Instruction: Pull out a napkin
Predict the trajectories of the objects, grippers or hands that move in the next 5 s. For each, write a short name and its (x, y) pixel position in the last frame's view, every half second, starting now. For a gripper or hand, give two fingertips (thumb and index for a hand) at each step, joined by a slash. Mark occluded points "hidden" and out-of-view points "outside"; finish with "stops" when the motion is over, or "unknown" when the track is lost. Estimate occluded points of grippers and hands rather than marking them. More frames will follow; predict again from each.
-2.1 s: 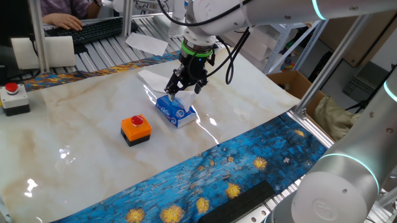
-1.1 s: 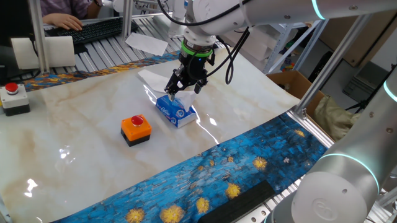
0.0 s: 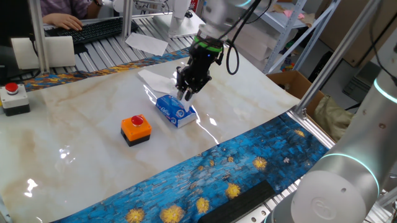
gripper: (177, 99)/(186, 100) (181, 100)/(181, 100) (181, 100)/(181, 100) (182, 101)/(182, 101) (182, 100)/(182, 100) (182, 100)/(182, 100) (186, 97)/(186, 97) (187, 94)/(187, 94) (186, 88)/(186, 88) (188, 83)/(188, 83) (192, 81)/(192, 81)

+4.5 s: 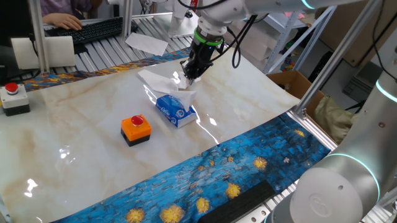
human hand: (69, 28)/(78, 30) (69, 28)/(78, 29) (69, 28)/(78, 29) (66, 24)/(75, 24) (61, 21)/(69, 20) stops
gripper: (188, 84)/(188, 84) (191, 82)/(191, 82) (192, 79)/(192, 79) (192, 74)/(192, 74) (192, 73)/(192, 73) (192, 73)/(192, 73) (192, 73)/(192, 73) (192, 73)/(192, 73) (192, 73)/(192, 73) (193, 74)/(193, 74) (190, 75)/(192, 75)

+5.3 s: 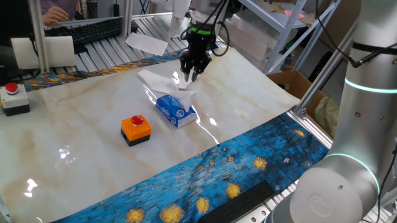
gripper: (186, 81)/(191, 81) (184, 83)/(189, 83) (183, 83)/(188, 85) (181, 83)/(186, 85) (180, 83)/(189, 84) (177, 85)/(195, 82) (176, 91)/(193, 84) (176, 92)/(192, 87) (176, 92)/(189, 91) (181, 93)/(183, 92) (182, 92)/(182, 92)

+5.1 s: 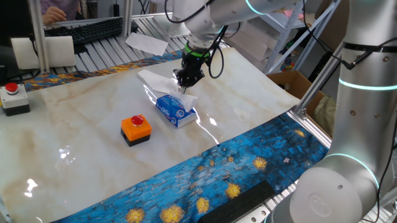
white napkin: (185, 101) (185, 101) (185, 101) (185, 101) (185, 101) (185, 101) (184, 101) (183, 99) (183, 94) (183, 92) (184, 89)
human hand: (59, 22)/(65, 20) (59, 22)/(65, 20) (59, 22)/(65, 20) (59, 22)/(65, 20) (59, 21)/(65, 20) (59, 21)/(65, 20) (59, 21)/(65, 20) (59, 21)/(65, 20) (59, 21)/(65, 20) (62, 21)/(68, 19) (66, 20)/(73, 19)
gripper: (182, 92)/(182, 92) (182, 90)/(187, 89) (178, 93)/(194, 88) (175, 93)/(195, 90) (175, 96)/(191, 95) (172, 97)/(189, 97) (171, 99)/(185, 99) (177, 97)/(181, 97) (182, 93)/(182, 93) (193, 78)/(193, 78) (193, 72)/(193, 72)

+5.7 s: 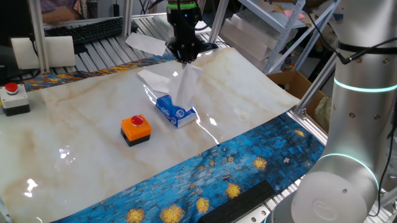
white napkin: (184, 86) (184, 89) (183, 89) (182, 89) (183, 89) (183, 89) (182, 89) (181, 90) (180, 92) (178, 101) (176, 107)
human hand: (72, 20)/(81, 18) (110, 19)/(116, 21) stops
gripper: (187, 73)/(187, 73) (186, 75)/(186, 75) (185, 75)/(185, 75) (185, 75)/(185, 75) (185, 75)/(185, 75) (185, 76)/(185, 76) (184, 77)/(184, 77) (184, 78)/(184, 78) (184, 78)/(184, 78) (181, 88)/(181, 88) (179, 98)/(179, 98)

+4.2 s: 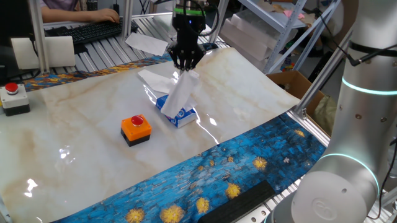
white napkin: (180, 93) (177, 104) (176, 109) (171, 107) (166, 105) stops
gripper: (183, 81)/(183, 81) (180, 93)/(180, 93) (179, 99)/(179, 99) (175, 99)/(183, 99) (169, 97)/(190, 98) (165, 94)/(195, 96) (165, 94)/(195, 96) (165, 94)/(195, 97) (166, 94)/(196, 101) (166, 92)/(196, 101) (168, 94)/(192, 100)

